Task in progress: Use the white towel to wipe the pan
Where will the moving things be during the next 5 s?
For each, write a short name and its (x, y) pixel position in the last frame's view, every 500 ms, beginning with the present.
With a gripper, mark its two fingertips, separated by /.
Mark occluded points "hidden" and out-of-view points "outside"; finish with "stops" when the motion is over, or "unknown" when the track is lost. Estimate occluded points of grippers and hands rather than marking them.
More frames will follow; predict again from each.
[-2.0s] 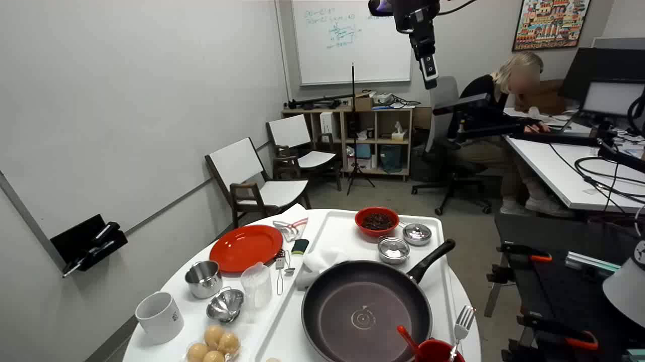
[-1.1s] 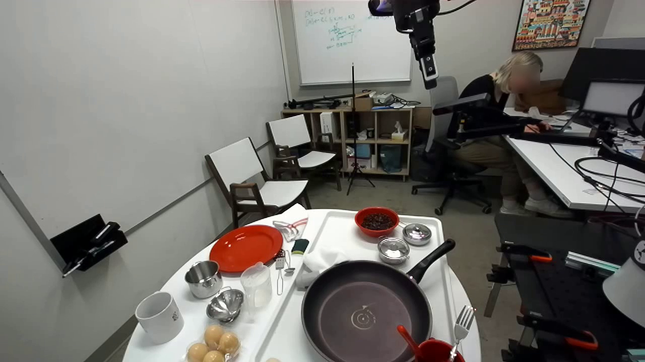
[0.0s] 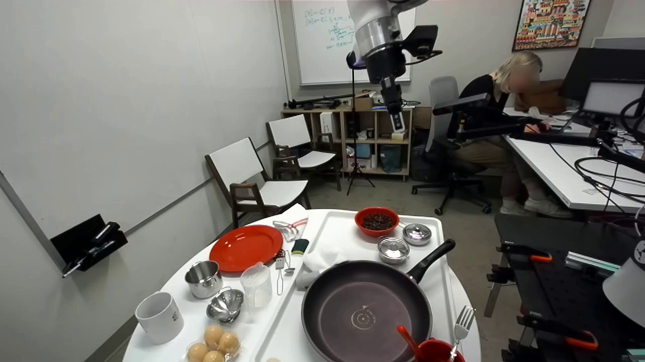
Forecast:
gripper: (402, 131)/(400, 133) (383, 165)/(380, 174) (388, 198)/(386, 212) (377, 201)/(371, 214) (360, 214)/(344, 224) (351, 224)/(332, 233) (350, 224)/(330, 232) (352, 227)/(332, 236) (346, 238)/(327, 248) (341, 244)/(322, 255) (342, 250)/(323, 261)

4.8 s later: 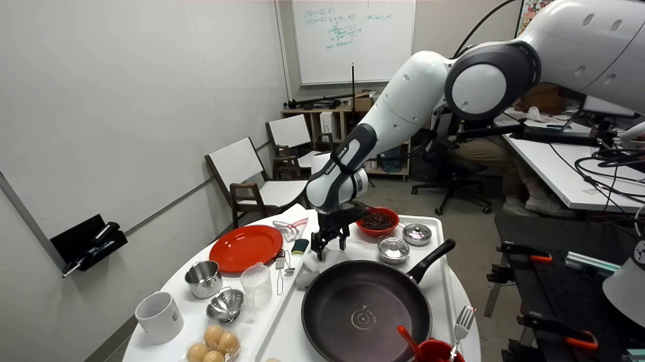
white towel: (324, 260) (324, 260) (326, 258) (329, 255) (325, 247) (320, 240) (318, 235) (339, 252) (367, 268) (383, 278) (384, 284)
gripper: (343, 249)/(324, 259) (339, 251)/(322, 261) (331, 254)/(325, 258) (331, 250)/(328, 252) (317, 234)/(314, 236) (307, 223)/(305, 225) (309, 227)/(308, 230) (325, 246)/(326, 250) (354, 267)/(357, 271) (369, 280)/(373, 284) (369, 283)/(373, 287)

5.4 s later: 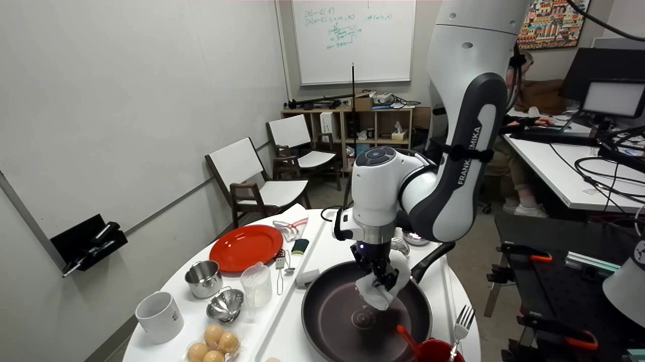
white towel: (384, 284) (382, 287) (375, 302) (377, 304) (380, 304) (372, 289) (364, 299) (355, 331) (358, 305) (360, 302) (357, 336)
gripper: (369, 282)/(373, 286) (368, 285)/(373, 289) (359, 301)/(363, 305) (364, 300)/(366, 305) (365, 305)/(366, 310) (359, 279)/(360, 284) (350, 292)/(351, 297) (338, 334)/(339, 340) (346, 293)/(346, 297) (347, 286)/(348, 291) (340, 343)/(341, 349)

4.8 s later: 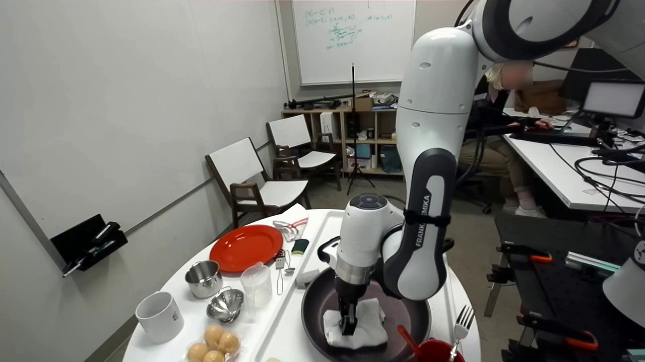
white towel: (356, 325) (358, 328) (360, 303) (364, 312) (372, 335) (384, 330) (389, 306) (380, 294) (365, 290) (351, 286) (335, 293)
gripper: (341, 320)/(341, 325) (341, 334)/(342, 340) (350, 286)/(350, 291) (347, 317)/(347, 323) (353, 344)/(355, 350) (370, 332)/(371, 338) (378, 298)/(379, 302) (366, 280)/(367, 285) (350, 265)/(351, 270) (340, 277)/(341, 282) (310, 276)/(311, 282)

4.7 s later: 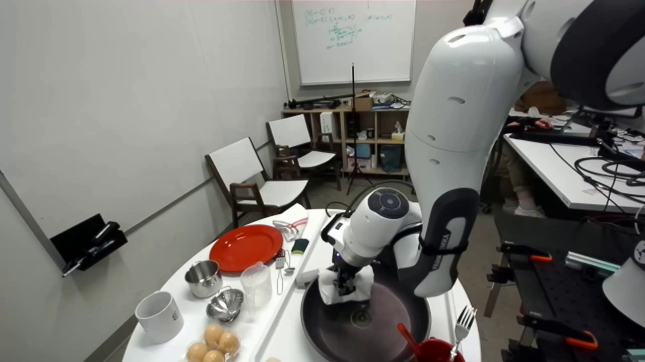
white towel: (346, 285) (329, 298) (318, 312) (322, 332) (338, 341) (360, 340) (374, 326) (373, 297) (358, 276) (356, 250) (362, 236)
gripper: (333, 278)/(334, 283) (305, 280)/(305, 286) (302, 304)/(302, 309) (304, 324)/(304, 329) (321, 337)/(321, 342) (347, 341)/(347, 345) (364, 316)/(364, 320) (364, 288)/(364, 292) (345, 273)/(344, 277) (343, 240)/(342, 243) (351, 228)/(350, 231)

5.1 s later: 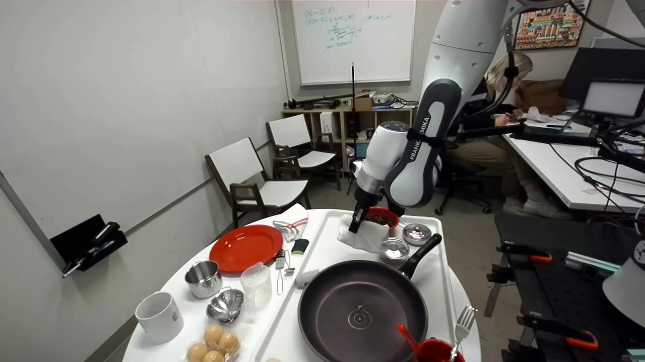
white towel: (364, 234) (368, 234) (363, 232) (352, 243) (344, 250) stops
gripper: (353, 227)/(352, 230) (358, 226)/(357, 229) (354, 224)/(352, 227) (344, 235)/(342, 237) (338, 242)/(336, 245) (336, 241)/(332, 246) (339, 234)/(328, 247) (339, 233)/(327, 247) (334, 232)/(322, 245) (339, 223)/(326, 237) (356, 224)/(342, 237)

